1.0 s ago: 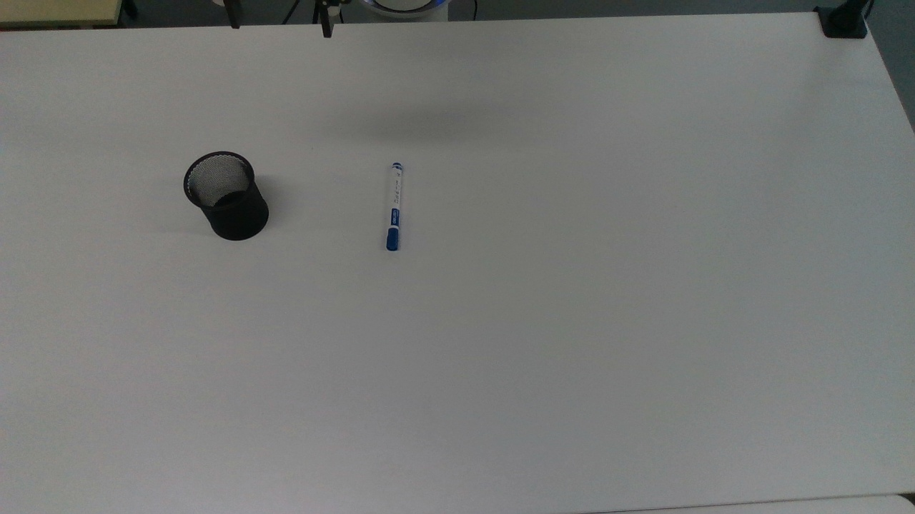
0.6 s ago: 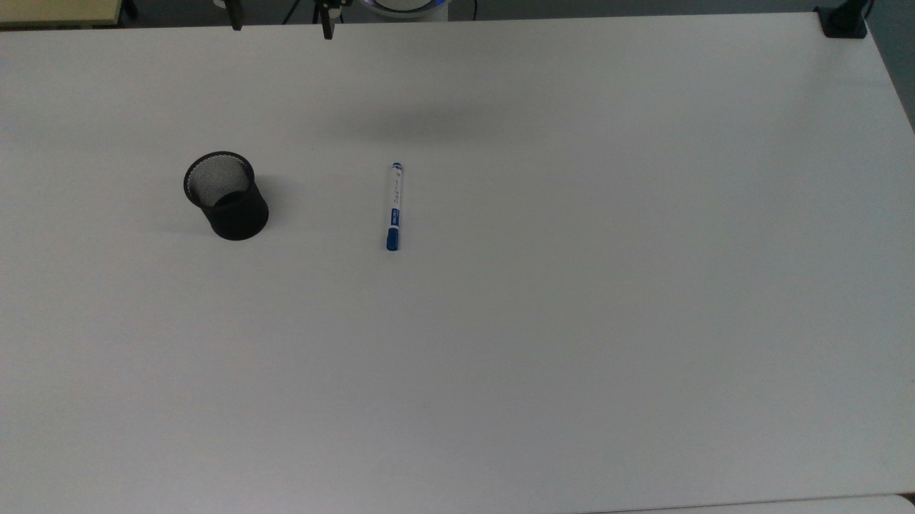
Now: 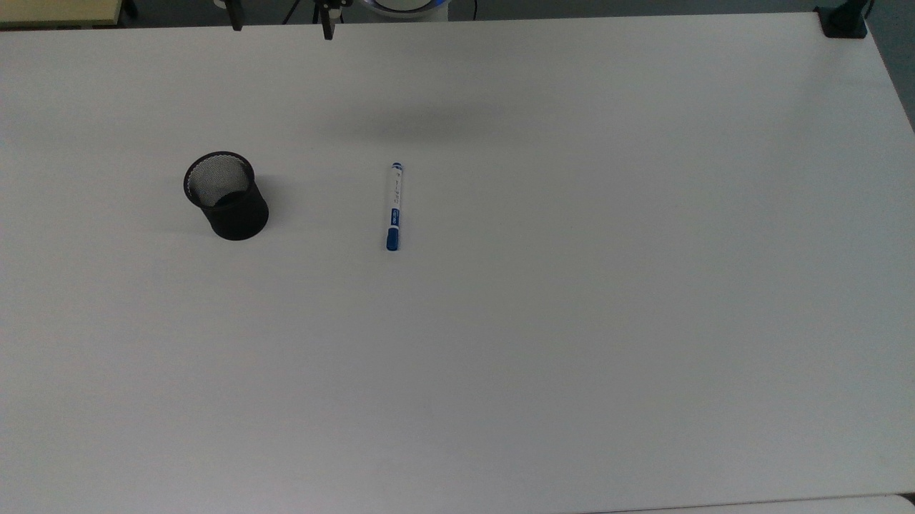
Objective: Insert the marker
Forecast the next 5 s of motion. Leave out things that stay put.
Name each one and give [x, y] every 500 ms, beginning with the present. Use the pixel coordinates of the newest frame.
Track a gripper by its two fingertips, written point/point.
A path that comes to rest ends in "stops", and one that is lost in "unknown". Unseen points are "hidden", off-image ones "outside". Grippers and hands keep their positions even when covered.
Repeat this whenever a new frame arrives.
blue and white marker: [395, 207] [395, 207] [395, 207] [395, 207] [395, 207] [395, 207] [398, 207] [398, 207] [348, 184] [261, 139] [197, 132]
gripper: [242, 27]/[325, 35] [246, 40]/[328, 39] [263, 81]/[335, 70] [299, 143]/[368, 147] [338, 202]/[400, 207] [365, 220]/[420, 227] [380, 234]/[418, 239] [392, 239]/[404, 241] [346, 218]/[359, 221] [230, 151]/[244, 155] [163, 144]/[177, 148]

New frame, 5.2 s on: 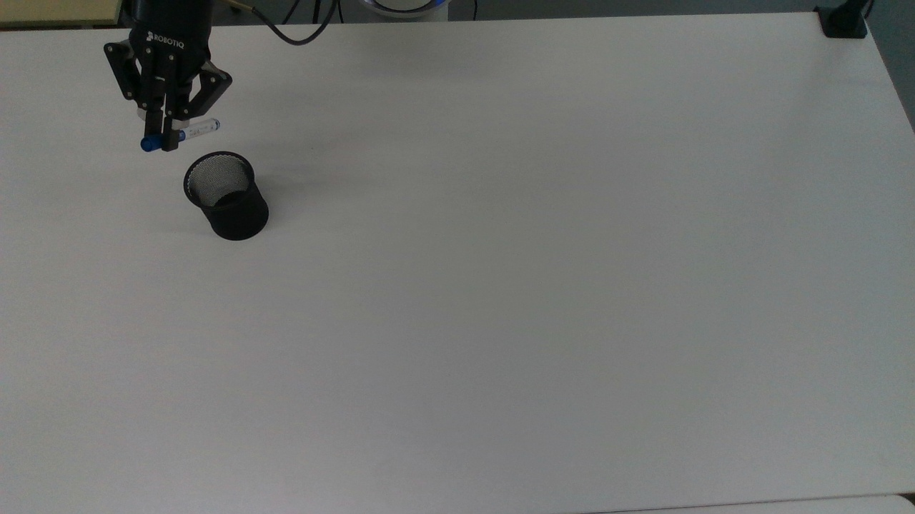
blue and white marker: [180, 134] [186, 169] [195, 188] [208, 200] [219, 198] stops
gripper: [154, 147]/[167, 151] [162, 180]/[175, 184] [173, 202]/[186, 205] [174, 207]/[190, 211] [148, 194]/[191, 206] [116, 158]/[188, 180] [103, 117]/[177, 143] [179, 51]/[249, 76] [243, 15]/[316, 36] [258, 33]/[336, 47] [263, 44]/[340, 57]

